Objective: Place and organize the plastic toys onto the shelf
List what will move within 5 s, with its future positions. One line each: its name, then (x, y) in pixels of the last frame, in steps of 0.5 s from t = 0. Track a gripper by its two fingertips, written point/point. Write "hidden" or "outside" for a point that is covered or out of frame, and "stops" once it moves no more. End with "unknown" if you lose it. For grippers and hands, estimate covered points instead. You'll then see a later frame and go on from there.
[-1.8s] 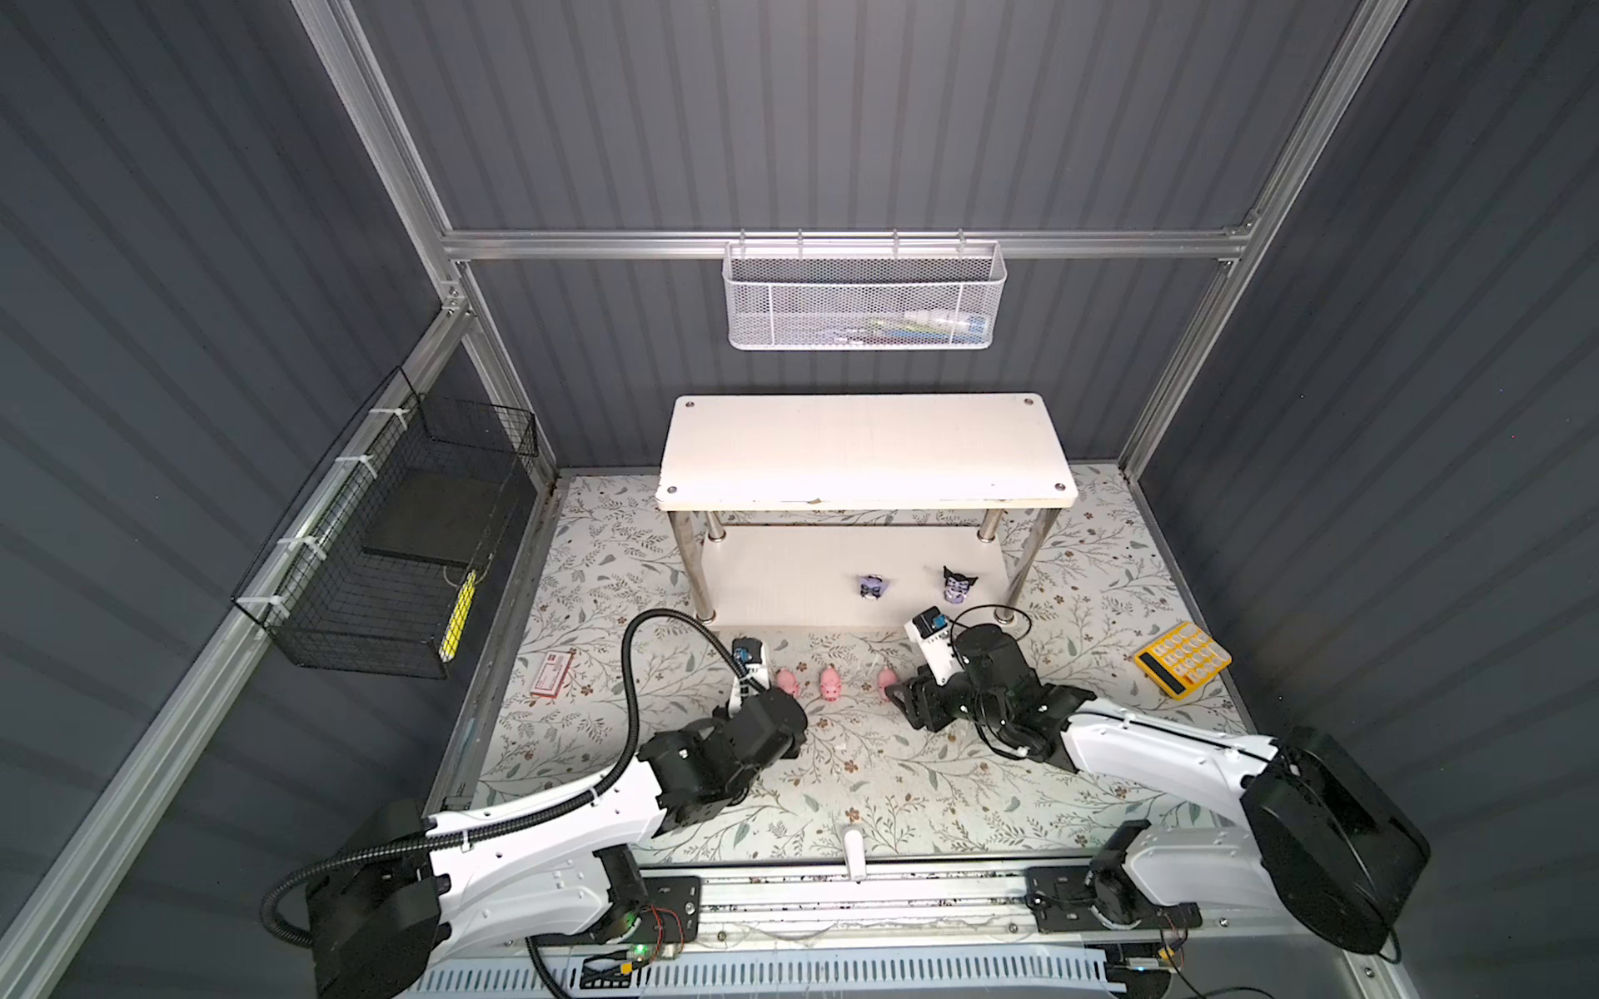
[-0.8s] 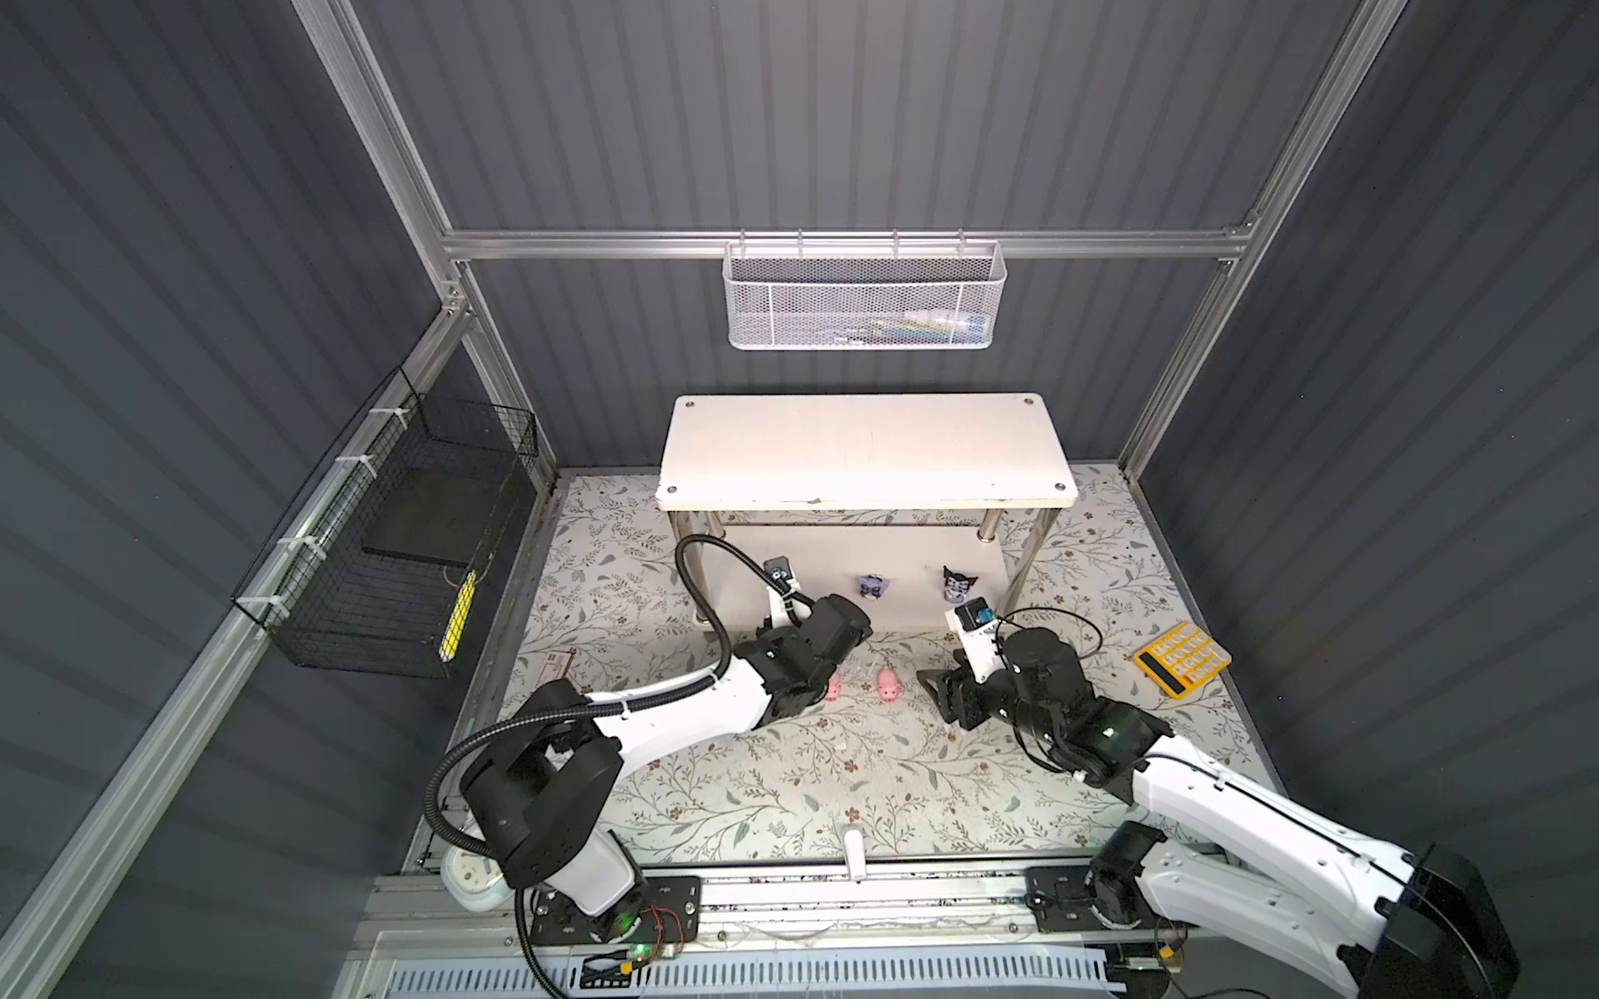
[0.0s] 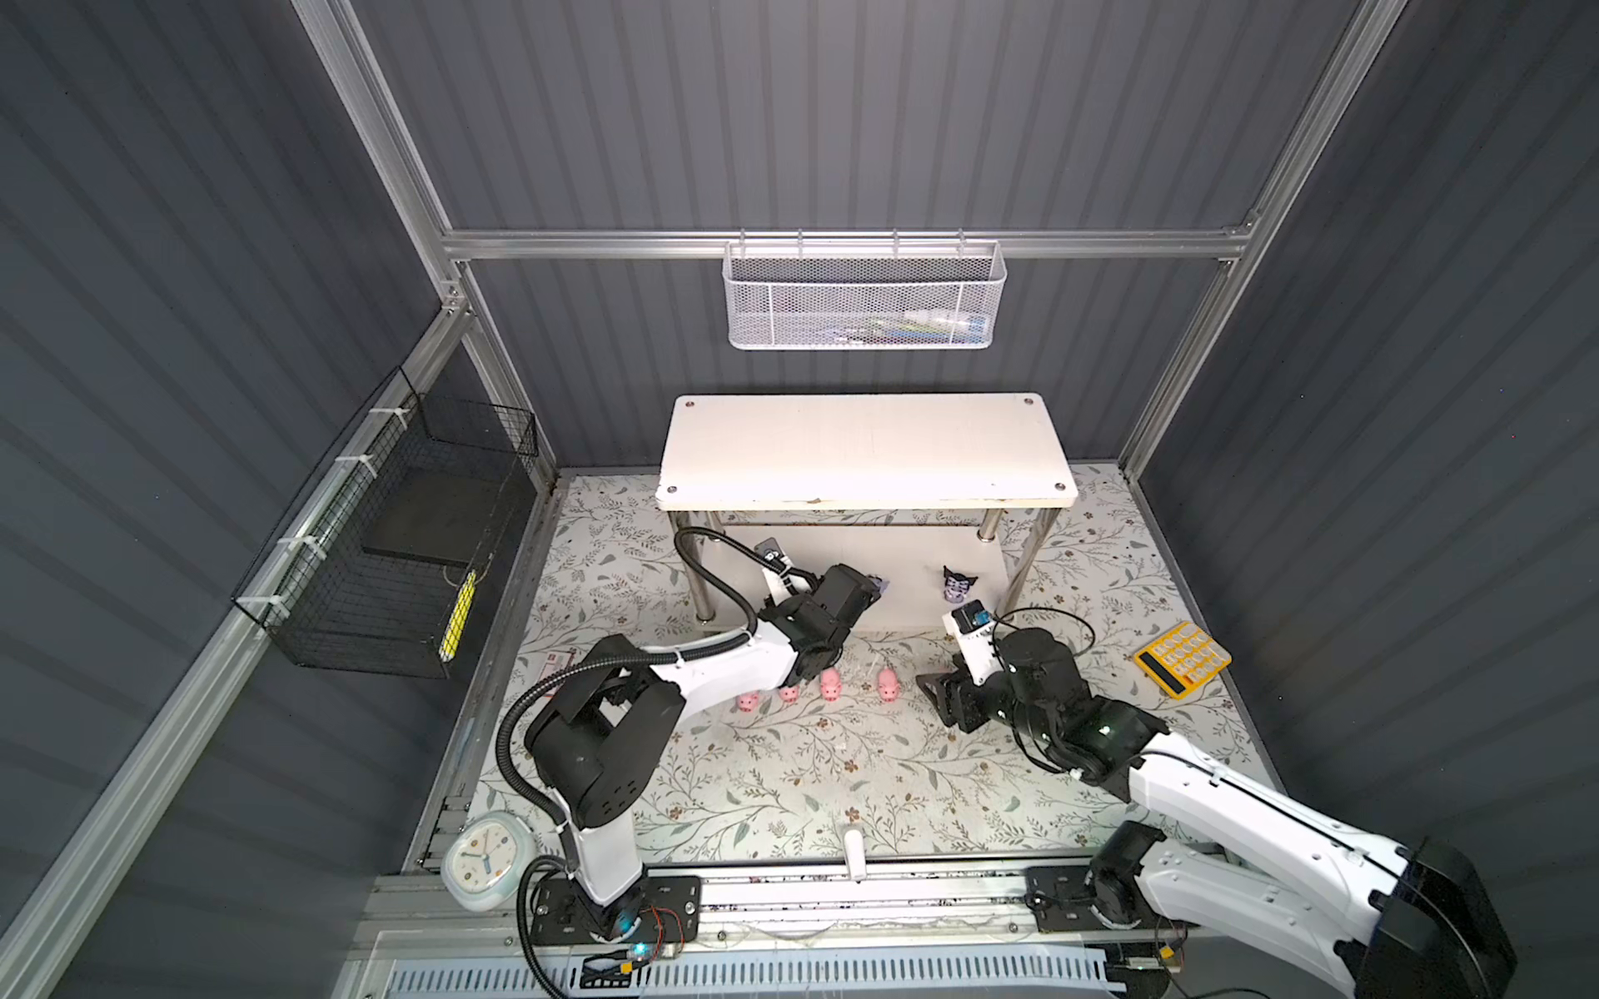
robot's left gripper: (779, 591)/(799, 579) (771, 594)/(790, 582) (764, 594)/(783, 581) (765, 591)/(784, 577) (761, 597)/(786, 577) (756, 602)/(789, 576) (752, 602)/(787, 574) (753, 600)/(790, 571) (748, 615)/(789, 585) (706, 668)/(752, 637) (653, 712)/(701, 683)
robot's right gripper: (917, 677)/(951, 657) (917, 678)/(950, 659) (917, 679)/(950, 660) (917, 679)/(950, 659) (917, 678)/(950, 659) (917, 678)/(949, 660) (917, 678)/(950, 659) (917, 678)/(949, 660) (917, 678)/(949, 660) (921, 670)/(955, 653) (949, 648)/(988, 643)

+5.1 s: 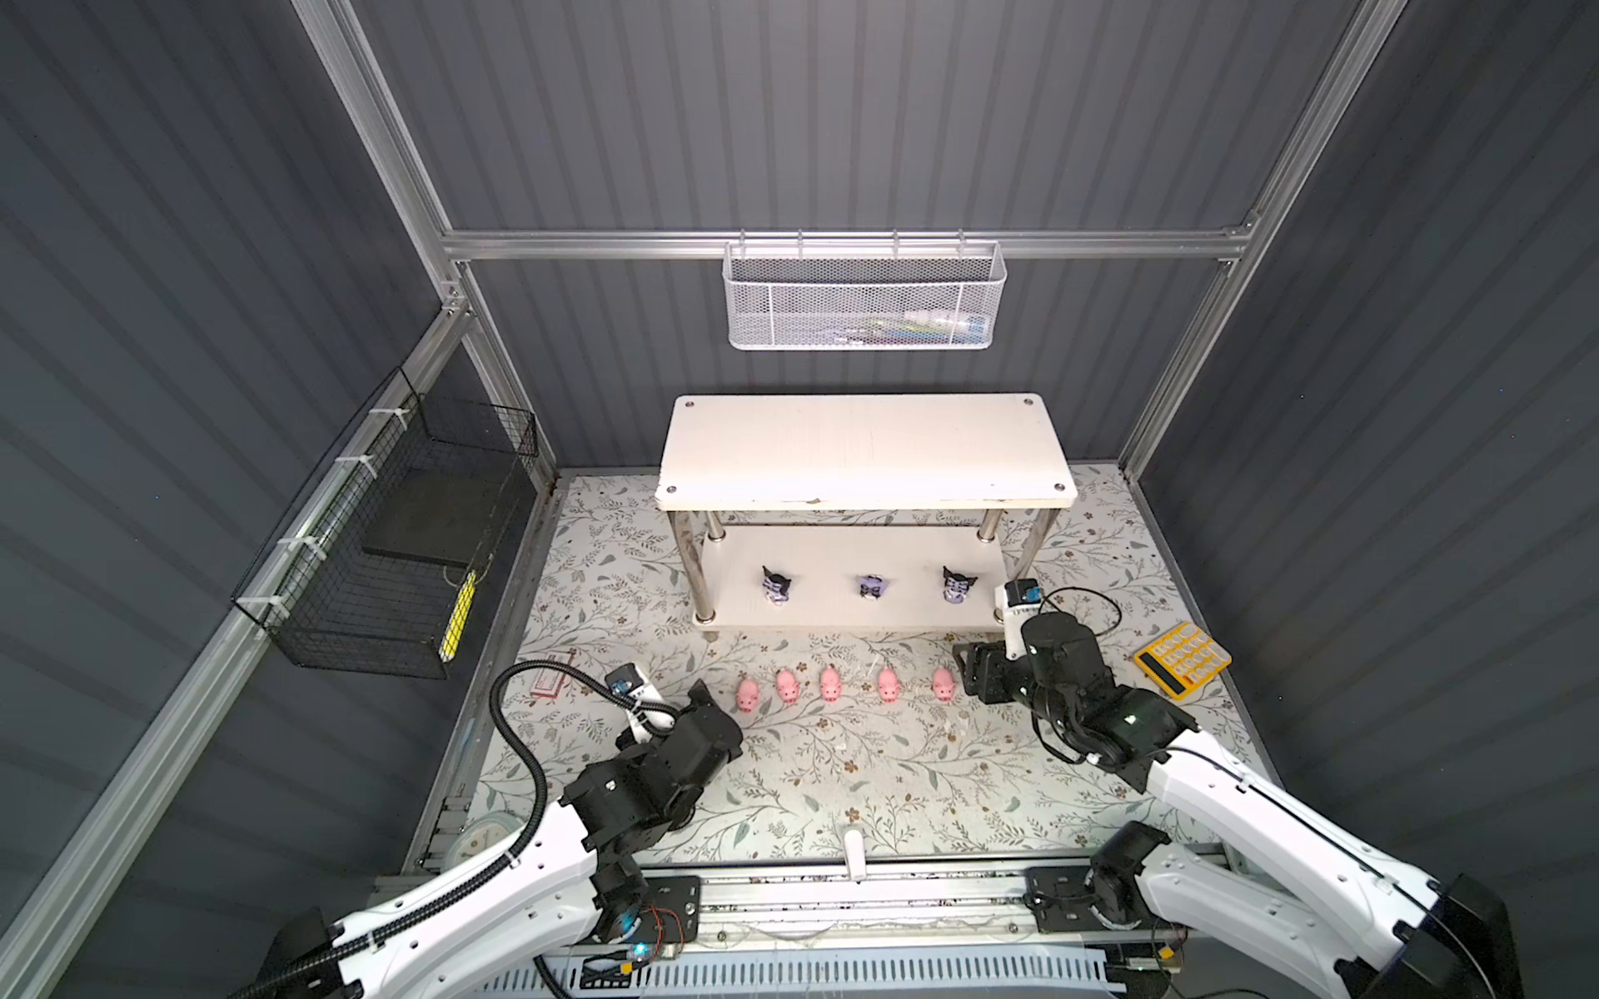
pink pig toy: (942, 682) hidden hidden hidden hidden hidden hidden (999, 634) (1005, 564) hidden hidden
robot's left gripper: (654, 713)/(703, 684) (669, 705)/(717, 678) (670, 706)/(718, 679) (671, 707)/(719, 680) (670, 710)/(717, 683) (670, 710)/(717, 683) (668, 714)/(714, 686) (669, 712)/(715, 684) (681, 703)/(729, 679) (698, 698)/(750, 682) (709, 692)/(763, 681)
robot's right gripper: (954, 647)/(993, 643) (940, 672)/(977, 670) (926, 683)/(961, 681) (922, 684)/(953, 682) (928, 680)/(951, 678) (930, 679)/(952, 678) (937, 680)/(951, 679) (965, 658)/(980, 657) (1002, 570)/(1019, 567) (1006, 460)/(1026, 457) (1008, 447)/(1026, 445)

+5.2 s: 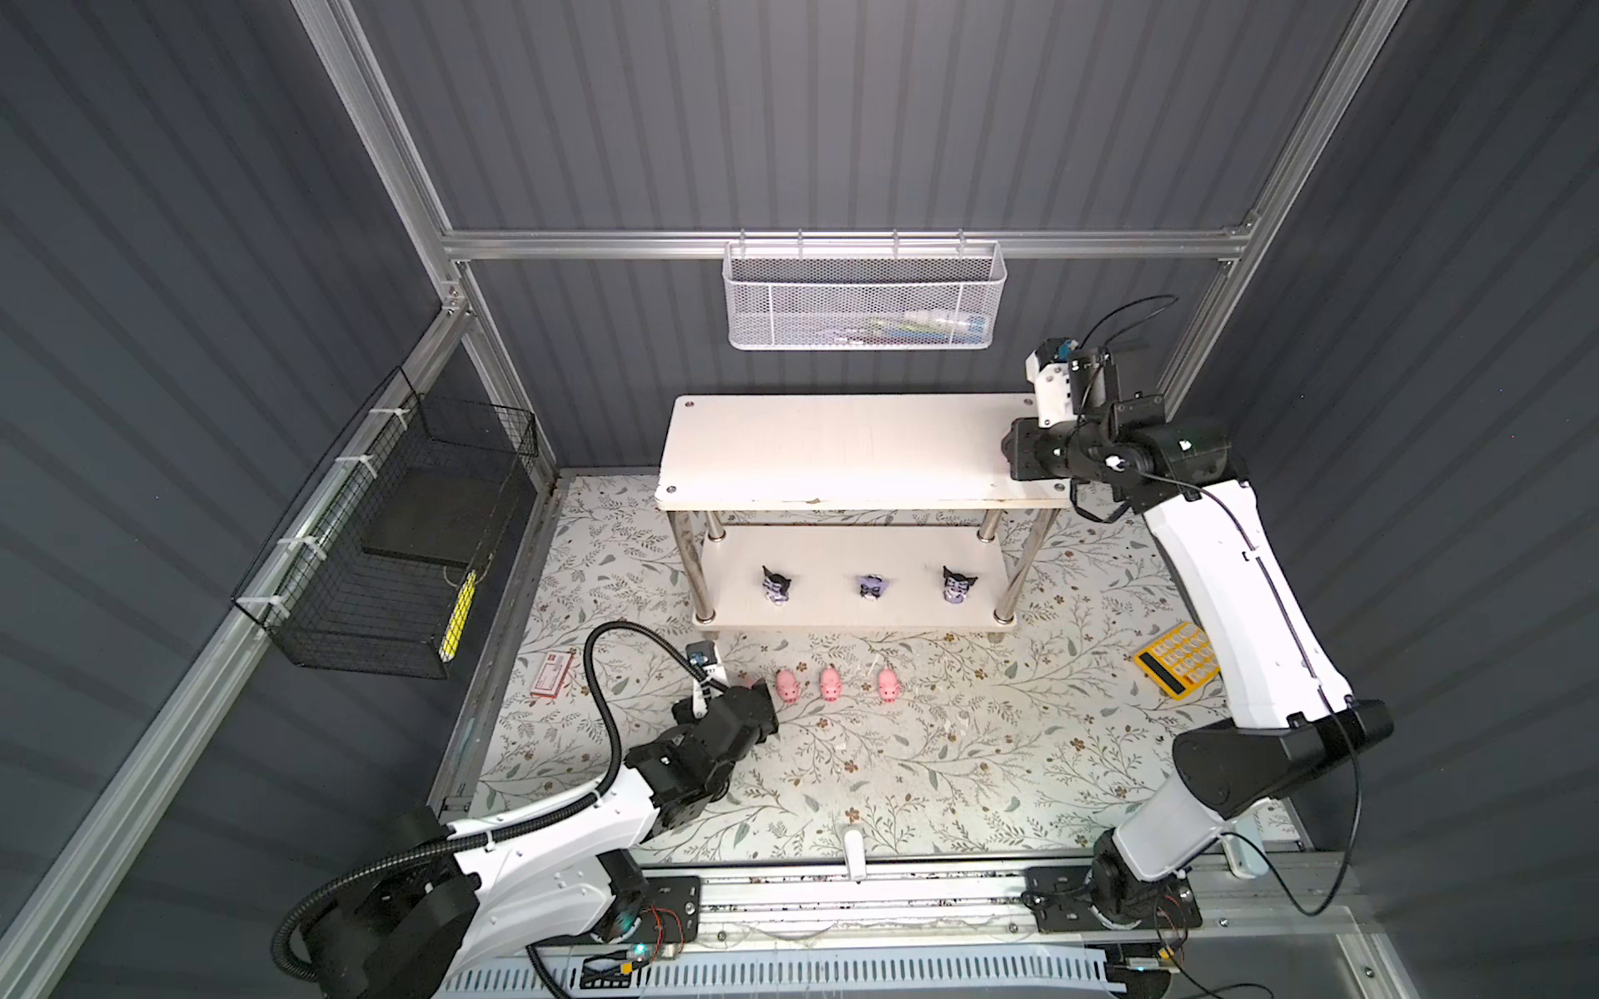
robot's right gripper: (1002, 444)/(1021, 443) (993, 442)/(1022, 441) (1012, 425)/(1055, 422) (1012, 561)/(1053, 543) (921, 658)/(957, 642) (881, 675)/(916, 663) (871, 692)/(906, 682) (870, 682)/(905, 674) (866, 681)/(895, 675) stops

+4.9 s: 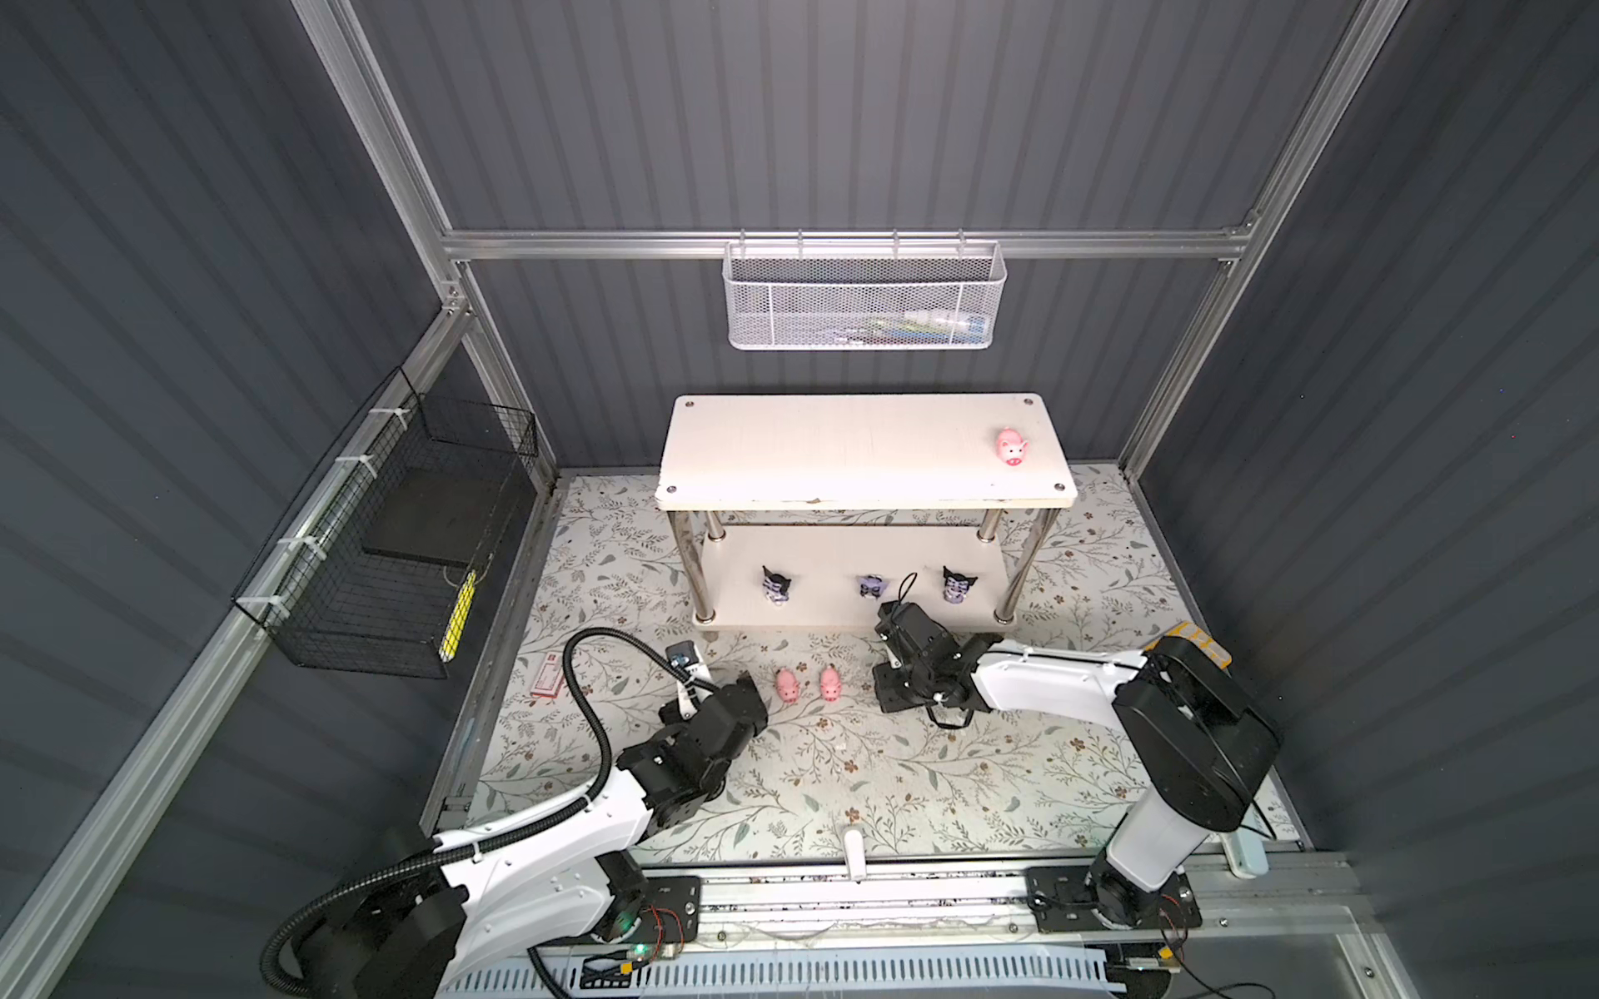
robot's right gripper: (875, 684)/(890, 681) (905, 685)/(921, 681) (957, 608)/(975, 602) (945, 482)/(965, 476) (935, 461)/(955, 456) (945, 445)/(966, 442) (938, 442)/(964, 438) (935, 439)/(973, 432) (964, 440)/(1011, 426) (934, 595)/(970, 563) (861, 684)/(892, 656)

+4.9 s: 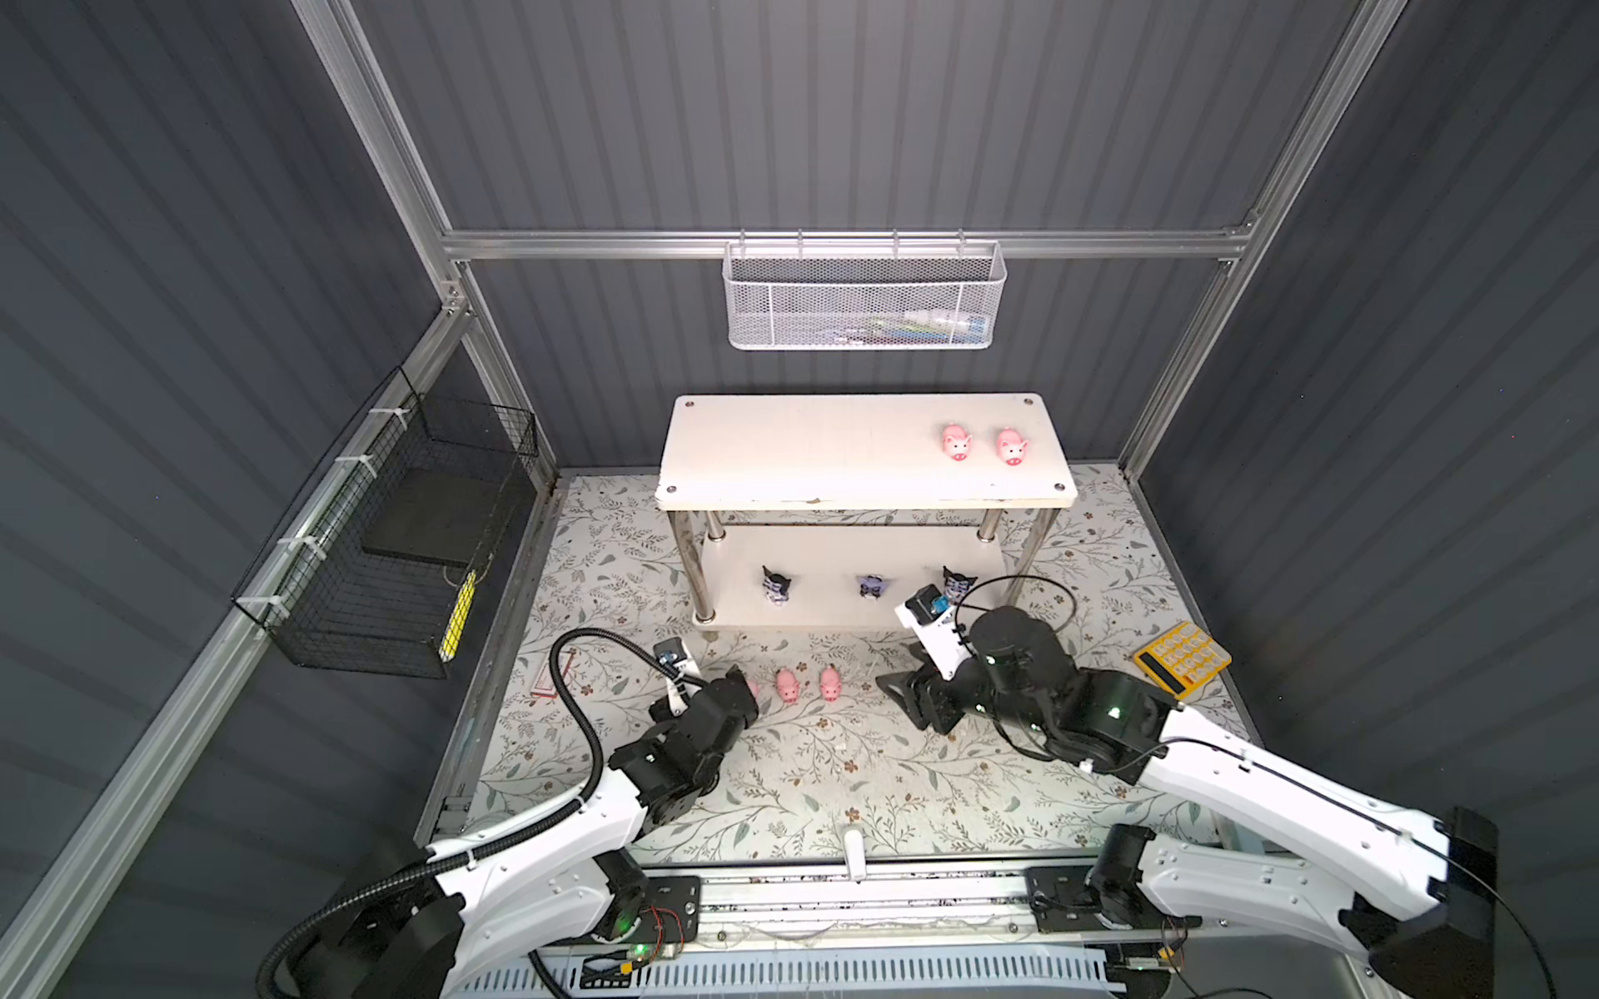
pink pig toy: (830, 682) hidden hidden hidden hidden hidden hidden hidden (942, 502) hidden hidden
robot's right gripper: (874, 678)/(904, 649) (819, 690)/(855, 669) (808, 693)/(845, 675) (809, 689)/(841, 673) (812, 688)/(841, 674) (816, 688)/(835, 679) (833, 691)/(849, 683) (883, 685)/(897, 676) (916, 531)/(933, 522) (896, 457)/(913, 452) (885, 454)/(902, 449)

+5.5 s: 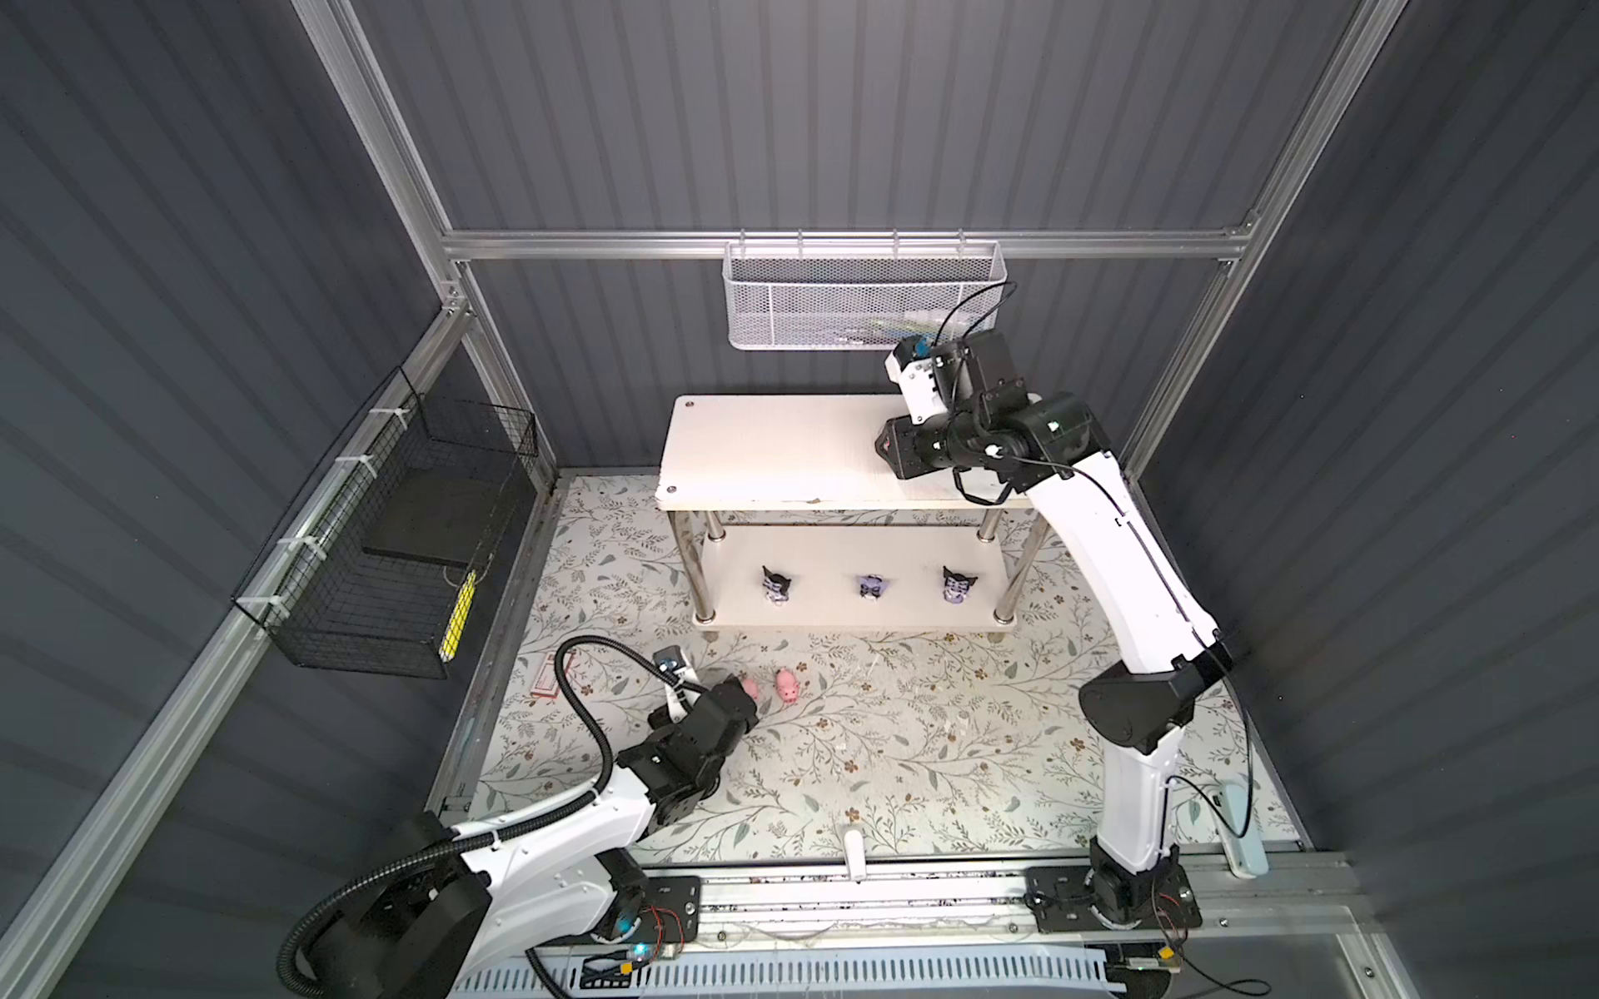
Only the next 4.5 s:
robot's left gripper: (681, 699)/(732, 678) (682, 699)/(733, 678) (682, 699)/(733, 678) (682, 699)/(733, 678) (682, 699)/(733, 678) (680, 698)/(732, 676) (692, 693)/(744, 676) (708, 688)/(762, 675) (717, 683)/(770, 673) (723, 695)/(768, 688)
robot's right gripper: (875, 445)/(894, 440) (874, 446)/(895, 440) (870, 447)/(898, 440) (873, 449)/(903, 442) (870, 449)/(900, 441) (895, 447)/(926, 437) (931, 594)/(952, 564) (899, 714)/(917, 697) (886, 712)/(903, 698) (881, 712)/(898, 699)

